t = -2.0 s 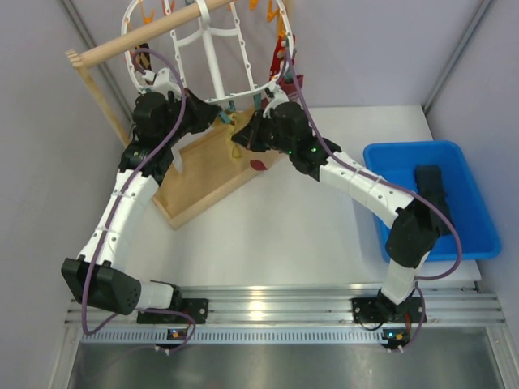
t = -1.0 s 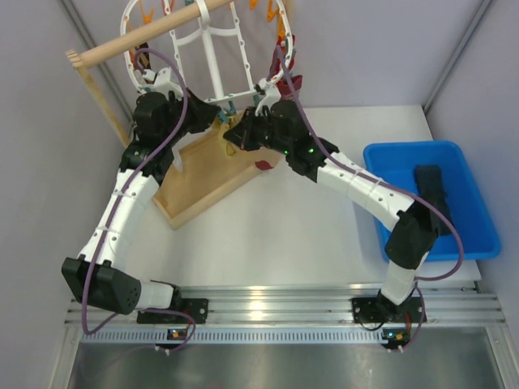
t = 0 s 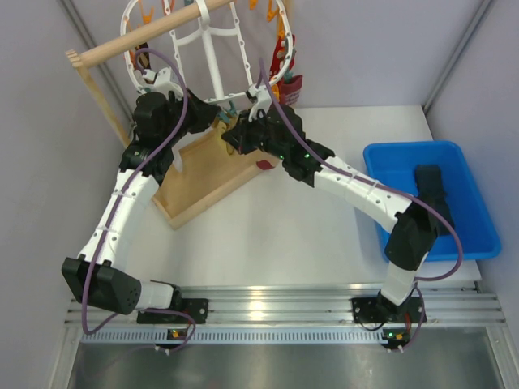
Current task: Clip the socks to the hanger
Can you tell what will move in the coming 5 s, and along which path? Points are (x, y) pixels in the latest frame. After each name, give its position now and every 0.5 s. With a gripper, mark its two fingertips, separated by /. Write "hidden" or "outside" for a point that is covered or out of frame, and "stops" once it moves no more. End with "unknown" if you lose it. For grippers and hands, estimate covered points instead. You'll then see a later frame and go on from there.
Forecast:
yellow sock: (225, 133) (229, 136) (230, 135) (229, 133) (231, 129) (238, 123) (245, 124) (244, 124) (224, 130) stops
white round clip hanger: (208, 42) (208, 42) (208, 42) (207, 42) (207, 43) (208, 47) (208, 56) stops
robot's left gripper: (217, 109)/(218, 108) (218, 109)/(218, 109) (218, 109)/(218, 109) (217, 109)/(218, 109) (215, 113)/(222, 111) (217, 118)/(229, 118) (194, 125)/(206, 126) (191, 126)/(201, 126) (199, 122)/(202, 122) stops
robot's right gripper: (223, 134)/(224, 134) (229, 141)/(229, 141) (229, 139)/(230, 139) (227, 135)/(228, 134) (227, 131)/(227, 131) (238, 124)/(239, 123) (251, 125)/(252, 125) (250, 129)/(250, 128) (245, 146)/(250, 140) (216, 146)/(221, 133) (207, 145)/(213, 134)

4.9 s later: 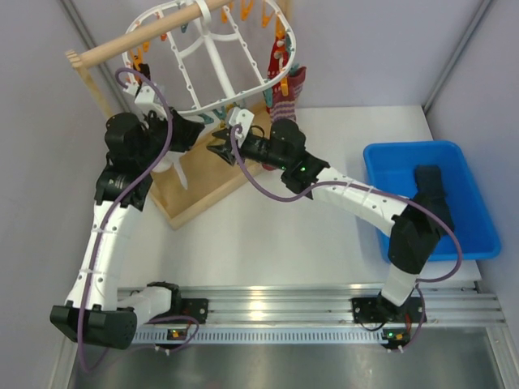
robot's left gripper: (199, 124)/(202, 124) (198, 126)/(199, 126) (199, 130)/(199, 130) (191, 129)/(196, 129) (179, 127)/(185, 125) (178, 125)/(185, 123) (177, 124)/(191, 125) (188, 122)/(201, 122) (195, 121)/(205, 119) (203, 119)/(212, 118) (202, 115)/(208, 114)
robot's right gripper: (207, 146)/(211, 135) (207, 138)/(214, 124) (201, 130)/(208, 116) (197, 135)/(205, 119) (191, 135)/(199, 118) (188, 128)/(191, 120) (191, 132)/(193, 127) (197, 138)/(198, 134) (201, 138)/(202, 135) stops

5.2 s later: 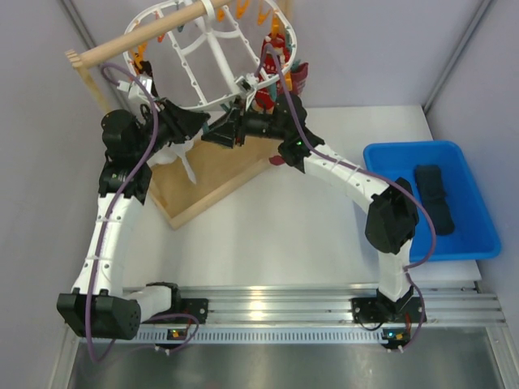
yellow sock: (232, 127) (222, 126) (225, 126) (225, 127) (224, 128) (225, 125) (224, 125) (222, 125) (223, 124) (226, 125) (231, 125)
white round clip hanger: (210, 53) (207, 50) (207, 49) (207, 49) (207, 49) (207, 48) (205, 46) stops
robot's right gripper: (201, 137)/(203, 132) (207, 133)/(215, 122) (199, 131)/(207, 118) (203, 119)/(204, 117) (206, 120)/(207, 119) (207, 122)/(209, 119) (204, 124)/(209, 114) (204, 119)/(205, 118) (205, 118)/(206, 116) (206, 122)/(209, 115) (245, 139)/(258, 115)

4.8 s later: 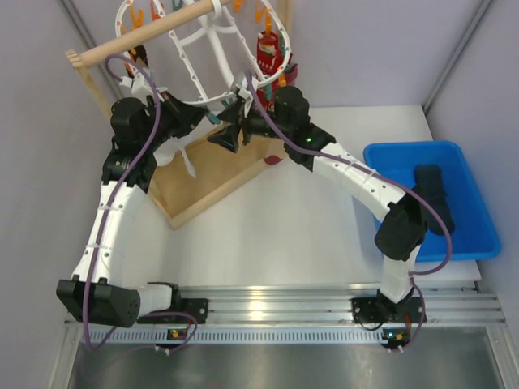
dark navy sock: (430, 186) (430, 186) (430, 186) (430, 186) (422, 188) (413, 190) (405, 195) stops
robot's right gripper: (208, 137)/(217, 117) (326, 134)/(346, 117) (422, 172)/(434, 171) (420, 182)/(433, 181) (419, 175)/(420, 175) (413, 169)/(414, 169) (395, 194)/(403, 190) (392, 187)/(406, 185) (393, 188)/(401, 186) (371, 125)/(387, 115) (284, 112)/(292, 96)

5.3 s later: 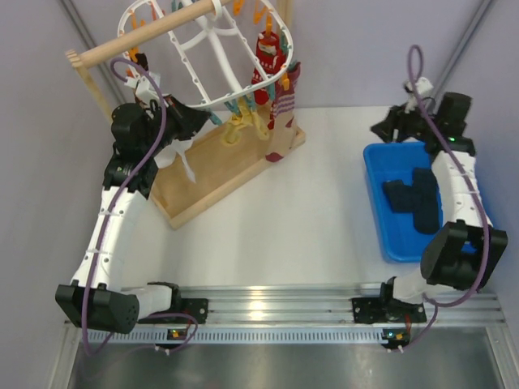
dark navy sock: (401, 196) (401, 196) (400, 198) (392, 181) (379, 151) (302, 153) (253, 157) (239, 149) (235, 145) stops
robot's right gripper: (371, 128)/(382, 122) (393, 178)/(407, 177) (387, 189)/(394, 187) (392, 181)/(392, 180) (381, 135)/(381, 135) (296, 132)/(297, 132) (246, 148)/(246, 147) (235, 133)/(236, 132) (230, 128)/(230, 128) stops

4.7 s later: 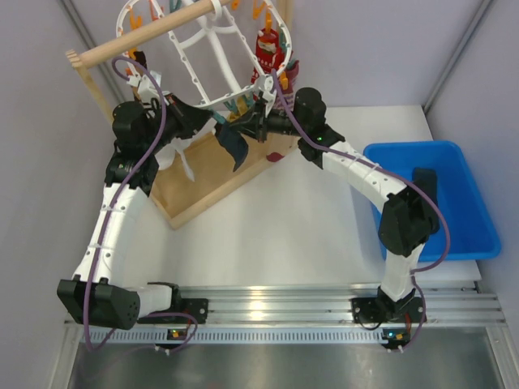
yellow sock: (232, 122) (232, 122) (232, 122) (232, 122) (233, 121) (234, 121) (241, 120) (245, 119) stops
robot's left gripper: (211, 112)/(211, 112) (210, 112)/(211, 112) (211, 112)/(211, 112) (211, 112)/(211, 112) (211, 112)/(211, 112) (202, 113)/(213, 110) (185, 115)/(200, 112) (181, 118)/(191, 117) (188, 116)/(194, 115) (194, 115)/(194, 115) (200, 117)/(200, 117)
robot's right gripper: (228, 127)/(228, 126) (228, 128)/(228, 127) (228, 127)/(228, 126) (227, 124)/(227, 123) (226, 119)/(226, 119) (225, 117)/(225, 117) (225, 115)/(226, 115) (232, 112)/(232, 111) (232, 114)/(232, 114) (235, 108)/(236, 107) (240, 123)/(244, 113)

